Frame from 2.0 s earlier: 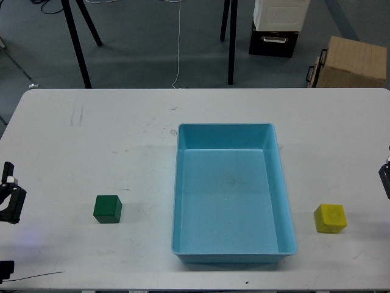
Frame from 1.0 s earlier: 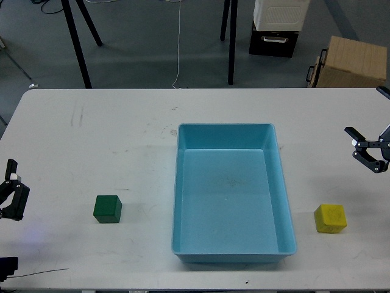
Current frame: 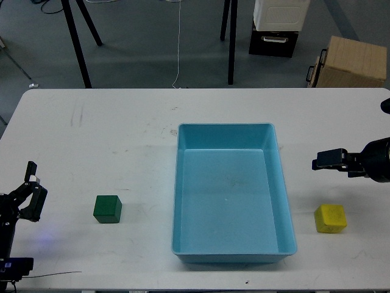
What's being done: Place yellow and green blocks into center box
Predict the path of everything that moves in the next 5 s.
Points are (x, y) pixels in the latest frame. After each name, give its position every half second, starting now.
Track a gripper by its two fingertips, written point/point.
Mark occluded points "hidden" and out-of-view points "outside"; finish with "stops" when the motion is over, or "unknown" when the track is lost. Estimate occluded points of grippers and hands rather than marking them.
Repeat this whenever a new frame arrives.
yellow block: (330, 219) (330, 219) (330, 219) (312, 194) (279, 147) (239, 171) (215, 194) stops
left gripper: (32, 162)/(0, 155) (37, 162)/(0, 155) (40, 164)/(0, 157) (41, 165)/(0, 158) (43, 165)/(0, 158) (44, 165)/(0, 158) (44, 165)/(0, 158) (44, 164)/(0, 157) (44, 163)/(0, 155) (44, 161)/(0, 154) outside
right gripper: (341, 167)/(313, 165) (342, 194)/(317, 194) (333, 212)/(308, 213) (313, 192)/(291, 192) (279, 147)/(264, 145) (238, 171)/(223, 172) (241, 155)/(216, 153) (241, 79)/(234, 31) (331, 10)/(369, 2) (358, 94)/(389, 74) (368, 116)/(389, 97)

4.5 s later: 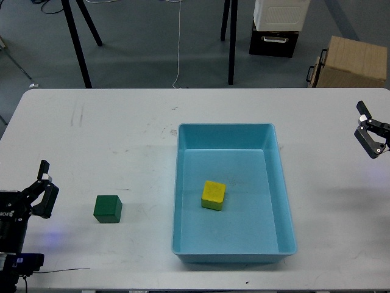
left gripper: (44, 161)/(0, 154) outside outside outside (75, 59)/(44, 0) (113, 122)/(130, 90) (90, 160)/(124, 151) (92, 186)/(121, 185) (99, 195)/(126, 195) (97, 204)/(120, 203) (97, 208)/(118, 207)
right gripper: (360, 103)/(389, 81) (369, 117)/(389, 99) (378, 132)/(389, 116) (368, 140)/(389, 125) (356, 145)/(389, 130) (349, 148)/(389, 135) (349, 150)/(389, 137) (350, 148)/(389, 135) (353, 149)/(389, 135) stops

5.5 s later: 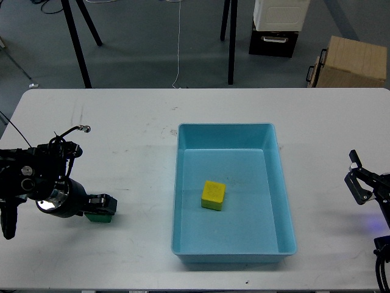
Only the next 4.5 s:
green block: (100, 209) (100, 192) (147, 166) (214, 182) (242, 197) (247, 214) stops
left gripper: (99, 208)/(114, 208) (100, 192)/(115, 193) (147, 167)/(163, 170) (214, 182)/(231, 190) (238, 185)/(259, 192) (233, 165)/(263, 166) (217, 101)/(250, 81) (102, 15)/(82, 1) (14, 56)/(1, 49) (36, 154)/(0, 148)
right gripper: (353, 151)/(389, 137) (353, 151)/(389, 138) (354, 153)/(389, 140) (361, 155)/(389, 142) (365, 155)/(389, 142) (368, 153)/(389, 139) (365, 149)/(389, 136) (355, 136)/(389, 123) (358, 137)/(389, 123) (340, 168)/(386, 155)

